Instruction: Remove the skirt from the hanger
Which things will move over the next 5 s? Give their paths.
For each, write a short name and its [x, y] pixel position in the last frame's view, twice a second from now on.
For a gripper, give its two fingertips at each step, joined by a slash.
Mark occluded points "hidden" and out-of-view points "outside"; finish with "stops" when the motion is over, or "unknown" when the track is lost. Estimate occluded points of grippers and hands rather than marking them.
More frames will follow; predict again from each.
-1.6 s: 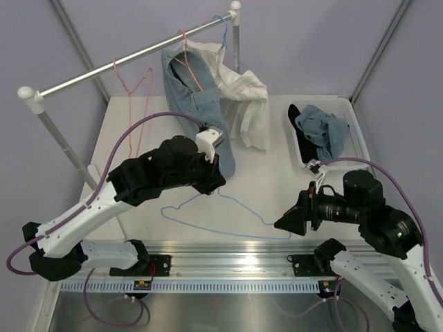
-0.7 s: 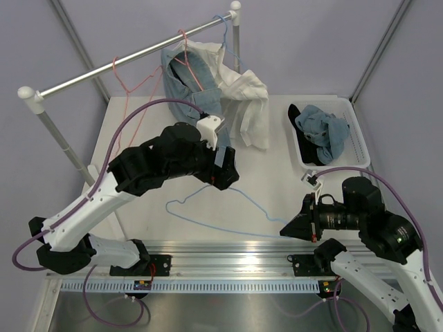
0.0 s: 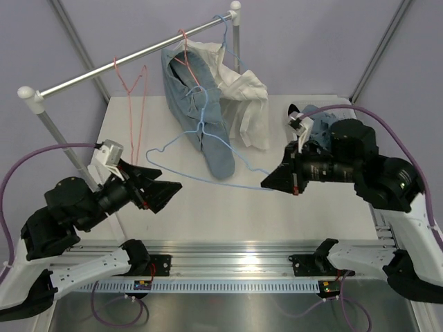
blue wire hanger: [205, 151] [197, 111] [187, 79] [156, 96] [132, 111] [113, 123] [114, 124] [117, 124] [116, 124] [112, 126] [112, 123]
pink wire hanger: [136, 111] [136, 112] [136, 113] [138, 112] [126, 117] [105, 124] [108, 125] [112, 126] [112, 127] [105, 128] [105, 125]
light blue denim skirt: [199, 111] [199, 111] [199, 111] [199, 111] [199, 111] [199, 111] [199, 111] [199, 111] [196, 111] [201, 113] [213, 124]
robot's left gripper: [163, 172]/[181, 183] [174, 200]/[192, 210] [181, 208]/[198, 216] [181, 208]/[197, 217] [182, 210]/[198, 219] [183, 211]/[200, 219] [184, 212]/[200, 220] [186, 213]/[203, 222] [187, 213]/[203, 222] [186, 214]/[202, 222] [190, 213]/[207, 222]
robot's right gripper: [261, 182]/[261, 182] [225, 140]/[225, 140] [222, 120]/[222, 120] [191, 129]/[191, 129] [168, 147]/[168, 147] [152, 165]/[165, 153] [195, 121]/[224, 110] [215, 123]/[238, 112] [208, 116]/[209, 115] [213, 114]/[213, 114] [221, 100]/[222, 100]

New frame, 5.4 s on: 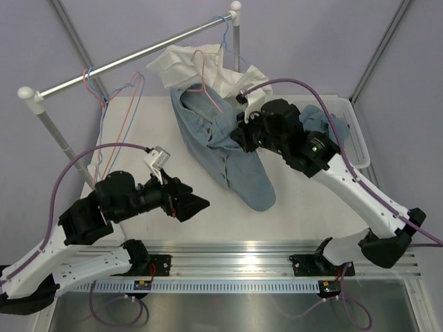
pink wire hanger: [209, 105] [223, 154] [224, 176] [222, 179] [217, 175] [206, 168] [197, 165] [206, 169] [208, 177] [193, 193] [189, 208]
light blue denim skirt: [223, 147] [242, 188] [242, 207] [240, 209] [234, 206] [218, 197] [215, 198] [247, 192] [269, 186] [268, 175] [293, 140]
robot's left gripper: [194, 190]/[210, 202] [210, 158]/[231, 173] [208, 148]/[231, 162] [226, 151]/[237, 158] [230, 151]/[230, 151] [221, 143]/[222, 143] [204, 137]/[205, 138] [201, 139]/[201, 139] [190, 131]/[191, 131] [214, 149]/[215, 149] [161, 161]/[161, 161]
robot's right gripper: [234, 134]/[234, 134] [260, 183]/[261, 183] [258, 203]/[258, 203] [259, 206]/[259, 206] [259, 207]/[273, 192] [265, 210]/[280, 195] [271, 206]/[271, 206] [318, 199]/[318, 199] [343, 208]/[343, 208] [268, 168]/[268, 168] [317, 93]/[317, 93]

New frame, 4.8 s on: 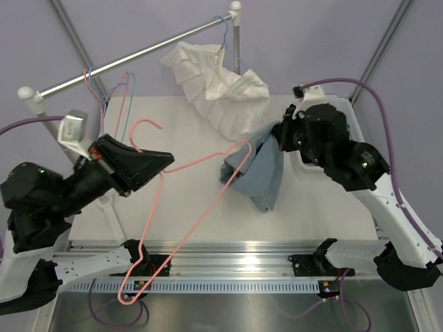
pink wire hanger: [179, 206] [201, 211] [213, 211] [218, 212] [217, 212] [213, 213] [213, 202] [209, 185] [205, 179] [202, 173] [201, 169]
light blue denim skirt: [256, 166] [336, 110] [342, 97] [340, 110] [336, 130] [335, 137] stops
robot's left gripper: [174, 155]/[174, 155] [207, 177]/[207, 177] [221, 184]/[221, 184] [227, 184]/[227, 184] [225, 184]/[225, 184] [220, 185]/[220, 185] [218, 164]/[218, 165] [206, 152]/[207, 152] [204, 144]/[205, 144] [201, 144]/[201, 144] [180, 144]/[210, 147]
robot's right gripper: [276, 130]/[276, 130] [358, 46]/[358, 46] [386, 22]/[386, 22] [366, 51]/[366, 51] [341, 104]/[341, 104] [327, 115]/[345, 128] [296, 98]/[322, 107] [258, 178]/[279, 173] [220, 214]/[240, 202] [227, 216]/[227, 216] [227, 214]/[227, 214]

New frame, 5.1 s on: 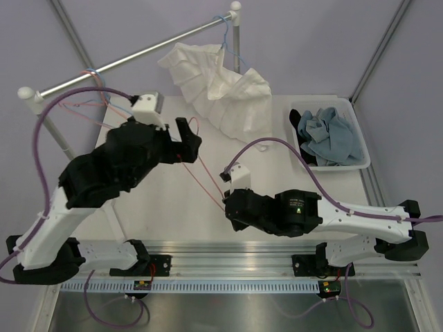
pink wire hanger: [201, 167] [201, 130] [175, 105] [151, 95] [155, 101] [153, 104] [156, 102] [154, 103] [152, 102] [157, 101] [150, 101]
white pleated skirt: [221, 93] [222, 93] [223, 94] [224, 94] [224, 95] [225, 95] [224, 95] [220, 93] [221, 106] [237, 105] [218, 106]
blue wire hanger: [225, 62] [225, 62] [225, 62] [225, 62] [225, 62] [225, 62] [225, 62] [221, 61] [210, 64] [218, 58] [210, 64]
robot's left gripper: [169, 137]/[199, 139] [160, 156]/[177, 162] [190, 196]/[206, 200] [191, 202]/[207, 205] [195, 203]/[211, 207] [203, 203]/[220, 207] [206, 205]/[224, 210] stops
robot's right gripper: [229, 213]/[229, 213] [233, 180]/[233, 180] [203, 134]/[203, 134] [187, 140]/[187, 140] [202, 115]/[228, 103] [252, 89]/[278, 80] [250, 95]/[267, 83] [249, 88]/[249, 88] [248, 79]/[248, 79] [248, 68]/[248, 68] [240, 81]/[241, 80]

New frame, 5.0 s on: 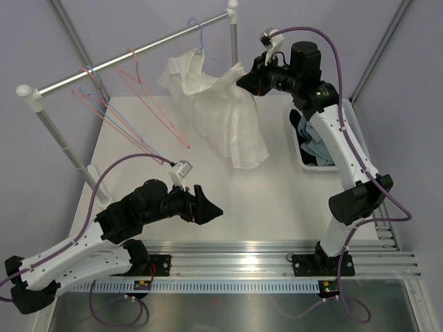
white pleated skirt: [216, 107] [199, 90] [203, 97] [194, 101] [197, 97] [207, 104] [238, 157] [258, 203] [257, 216] [256, 215] [255, 213]
blue wire hanger: [209, 65] [203, 67] [203, 68] [197, 69] [196, 64] [202, 65] [230, 122] [255, 165] [252, 174] stops
robot's left gripper: [207, 206]/[222, 211] [215, 209]/[231, 215] [216, 208]/[232, 215] [216, 208]/[231, 215] [214, 208]/[228, 215] [212, 206]/[226, 213] [221, 166]/[237, 177] [234, 151]/[253, 162] [238, 145]/[257, 157] [251, 145]/[267, 153] [261, 148]/[261, 148]
robot's right gripper: [238, 83]/[240, 81] [225, 97]/[241, 85] [219, 88]/[233, 74] [218, 89]/[218, 89] [215, 84]/[215, 84] [224, 87]/[224, 87] [252, 149]/[253, 149] [271, 190]/[271, 190] [271, 199]/[271, 199] [270, 200]/[271, 200] [268, 201]/[274, 196]

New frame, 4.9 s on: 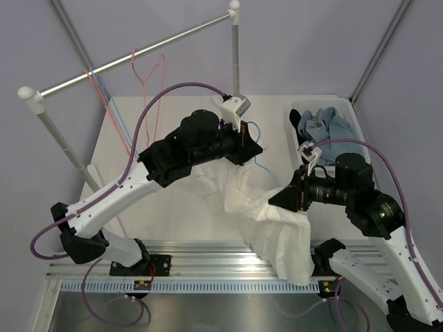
pink wire hanger: [150, 99] [150, 99] [150, 100] [150, 99] [150, 99] [151, 99] [148, 100] [149, 101] [152, 103] [155, 104] [159, 104]
white pleated skirt: [256, 214] [246, 200] [235, 195] [235, 200] [239, 198] [250, 195] [253, 194] [265, 196] [253, 197] [267, 206] [284, 145]
blue wire hanger: [251, 175] [239, 168] [225, 163] [223, 162] [222, 158] [226, 153] [234, 151] [235, 155] [240, 153] [250, 159] [216, 174]
robot's left gripper: [261, 148]/[261, 148] [251, 139]/[251, 139] [235, 133]/[235, 133] [231, 130]/[231, 130] [227, 127]/[228, 127] [202, 118]/[202, 118] [208, 118]/[208, 118] [196, 126]/[196, 126] [210, 122]/[210, 122] [226, 121]/[226, 121] [190, 150]/[190, 150]
robot's right gripper: [269, 201]/[272, 198] [271, 202]/[286, 192] [279, 215]/[288, 205] [283, 217]/[287, 211] [295, 213]/[295, 213] [336, 221]/[336, 221] [325, 215]/[325, 215] [348, 223]/[348, 223] [317, 204]/[317, 204] [282, 178]/[282, 178] [317, 78]/[317, 78]

